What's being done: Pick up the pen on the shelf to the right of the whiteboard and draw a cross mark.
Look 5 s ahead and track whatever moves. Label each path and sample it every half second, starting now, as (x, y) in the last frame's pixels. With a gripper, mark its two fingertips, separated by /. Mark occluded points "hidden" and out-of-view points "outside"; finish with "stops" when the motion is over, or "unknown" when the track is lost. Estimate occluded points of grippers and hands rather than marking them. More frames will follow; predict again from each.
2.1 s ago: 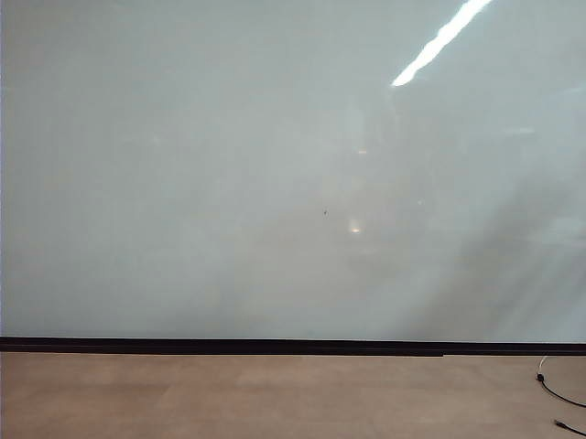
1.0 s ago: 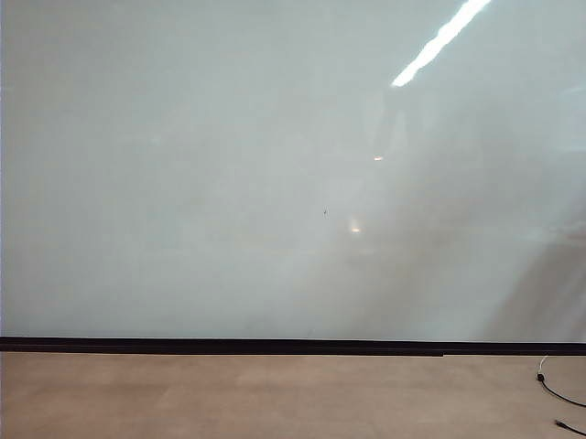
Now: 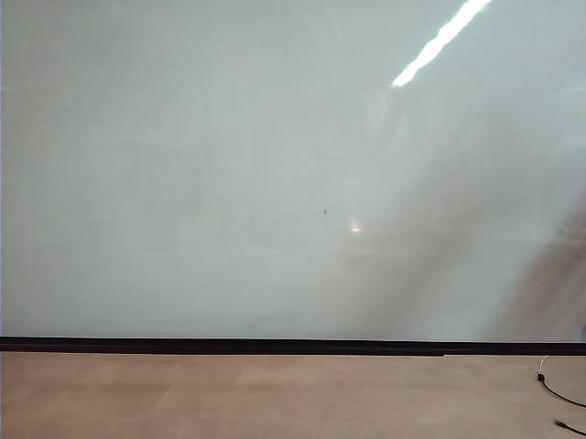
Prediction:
robot's right gripper: outside outside outside outside outside outside outside outside outside outside (583, 147)/outside

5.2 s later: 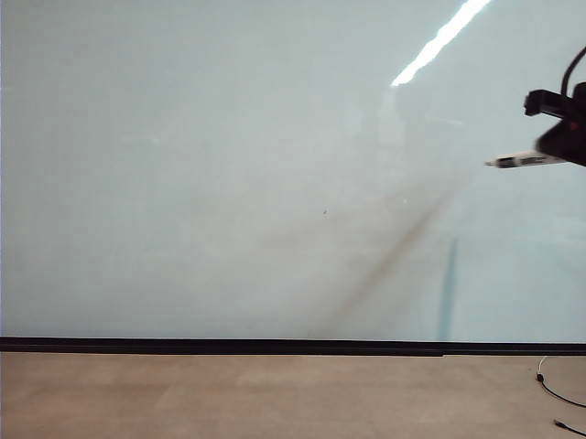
white marker pen with black tip: (535, 158) (444, 159) (394, 169) (387, 167) (393, 173) (398, 183) (406, 195) (418, 211) (417, 208) (387, 200) (378, 198)
robot's right gripper: (545, 146)/(551, 148) (449, 145)/(454, 148) (395, 158)/(400, 160) (390, 157)/(394, 160) (397, 159)/(402, 162) (402, 172)/(407, 175) (409, 181)/(414, 183) (425, 195)/(430, 197) (420, 191)/(426, 193) (391, 172)/(397, 174) (372, 184)/(378, 185)

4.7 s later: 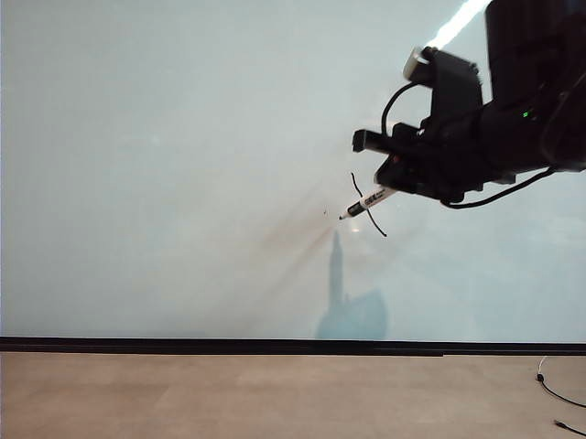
white marker pen with black tip: (377, 197) (378, 199) (382, 191) (398, 167) (415, 135) (442, 119) (541, 168) (564, 191) (581, 194) (584, 208) hidden
robot's right gripper: (377, 178)/(383, 180) (376, 182)/(382, 183) (382, 172)/(388, 173) (397, 145)/(403, 146) (414, 112)/(420, 112) (440, 96)/(447, 96) (543, 140)/(551, 139) (568, 161)/(576, 160) outside outside outside

